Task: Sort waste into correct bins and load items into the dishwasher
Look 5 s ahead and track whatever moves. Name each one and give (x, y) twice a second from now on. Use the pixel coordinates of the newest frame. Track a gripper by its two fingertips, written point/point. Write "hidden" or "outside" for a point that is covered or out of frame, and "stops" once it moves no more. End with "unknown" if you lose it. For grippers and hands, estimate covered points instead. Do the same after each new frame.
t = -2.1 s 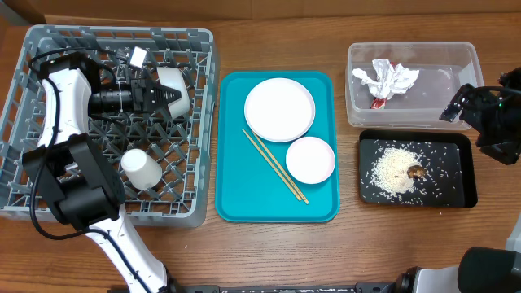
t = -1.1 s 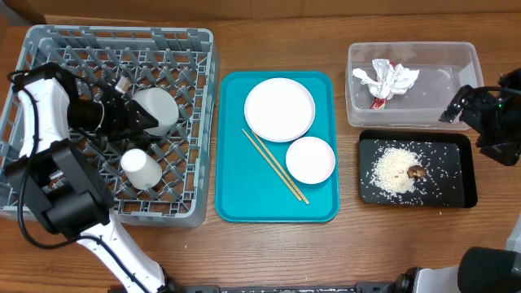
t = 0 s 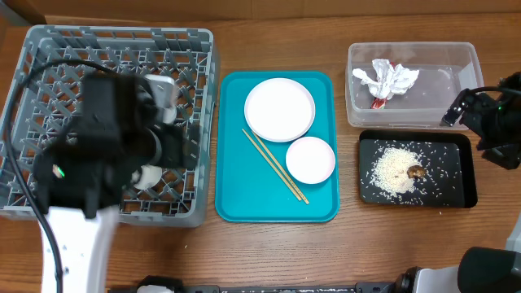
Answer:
small pink bowl: (310, 160) (310, 160) (310, 160) (310, 160) (310, 160) hidden (180, 54) (178, 58) (168, 56) (176, 53) (173, 61)
robot's left gripper: (150, 135)/(200, 142) (276, 100)/(315, 123) (315, 135)/(342, 159) (321, 175)/(325, 179) (324, 145)/(324, 145) (238, 70)/(238, 70) (189, 52)/(189, 52) (180, 52)/(180, 52) (169, 48)/(169, 48) (175, 45)/(175, 45) (168, 54)/(167, 50)

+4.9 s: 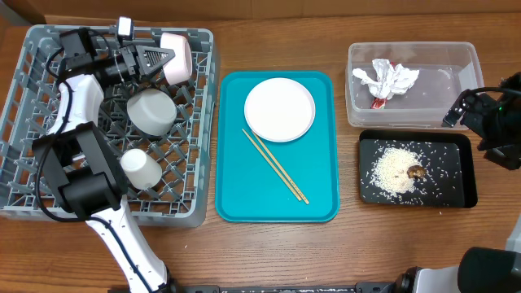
small pink bowl: (177, 58) (161, 71) stops
wooden chopstick: (271, 164) (271, 164) (271, 164) (271, 164) (271, 164) (271, 164) (271, 164) (261, 173) (264, 173) (265, 172) (226, 132)
wooden chopstick: (280, 168) (280, 168) (280, 168) (280, 168) (280, 168) (280, 168) (280, 168) (274, 174) (267, 171) (263, 167) (262, 166)
robot's left gripper: (175, 51)/(175, 51) (142, 72)/(140, 59) (108, 84)/(124, 65) (142, 128)/(180, 108) (229, 137)/(272, 127) (247, 157)/(286, 149) (246, 169)/(282, 163) (249, 181)/(280, 176) (266, 176)/(267, 175) (264, 171)/(264, 171) (238, 131)/(238, 131)

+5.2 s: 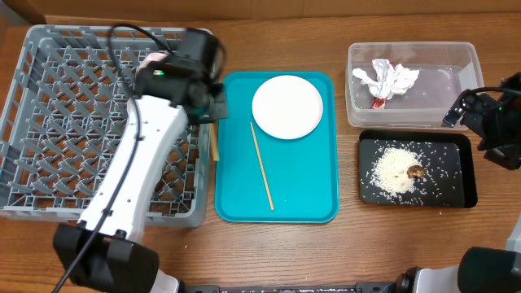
wooden chopstick: (211, 116) (194, 118) (192, 123) (191, 130) (189, 136) (188, 137) (188, 137) (188, 137) (188, 137) (188, 137) hidden
wooden chopstick: (261, 166) (261, 166) (261, 166) (261, 166) (261, 166) (261, 166) (248, 156) (224, 138) (199, 120) (190, 115) hidden
robot's left gripper: (208, 113)/(209, 113) (190, 115)/(191, 115) (191, 118)/(192, 118) (192, 125)/(199, 126) (223, 120)/(237, 120) (261, 166)/(276, 167) (262, 173)/(269, 173) (254, 171)/(255, 171) (210, 119)/(210, 119) (185, 120)/(185, 120) (198, 115)/(213, 115)

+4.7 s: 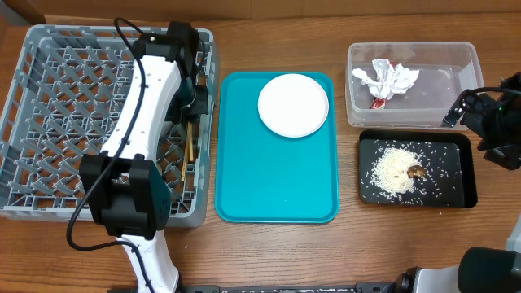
wooden chopstick: (190, 117) hidden (190, 130) (190, 130) (190, 130) (190, 130) hidden (190, 130) stops
white round plate: (293, 105) (293, 105) (293, 105) (293, 105) (275, 115) (258, 119) (223, 95) (210, 76) (221, 74) (210, 90) (198, 106)
robot's left gripper: (190, 120)/(194, 120) (220, 111)/(234, 112) (298, 95)/(322, 113) (290, 126)/(306, 141) (289, 146)/(289, 146) (288, 134)/(288, 134) (259, 97)/(259, 98) (227, 76)/(227, 76) (229, 76)/(229, 76) (216, 85)/(216, 85) (202, 97)/(203, 97)

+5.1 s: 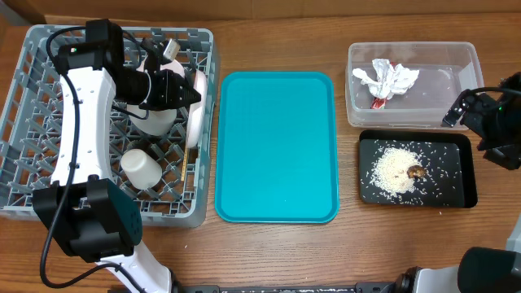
robot's left gripper: (195, 100)/(201, 99) (160, 106)/(192, 101) (132, 135)/(178, 128) (133, 146)/(181, 142) (136, 178)/(184, 179) (136, 191)/(184, 193) stops
robot's right gripper: (444, 125)/(486, 154) (438, 111)/(479, 139) (373, 87)/(417, 96) (381, 98)/(426, 106) (397, 145)/(447, 149) (404, 160)/(455, 165) (404, 164)/(456, 169) (397, 157)/(447, 156) (388, 158)/(435, 155) (375, 167)/(418, 164) (375, 167)/(417, 164)

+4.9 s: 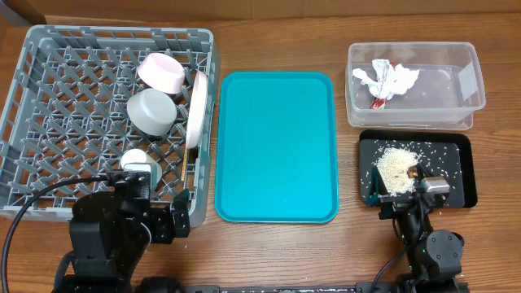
robot's left gripper: (137, 193)/(185, 195) (137, 193)/(185, 195) (134, 194)/(183, 195) (151, 177)/(193, 178) (155, 171)/(197, 173) stops

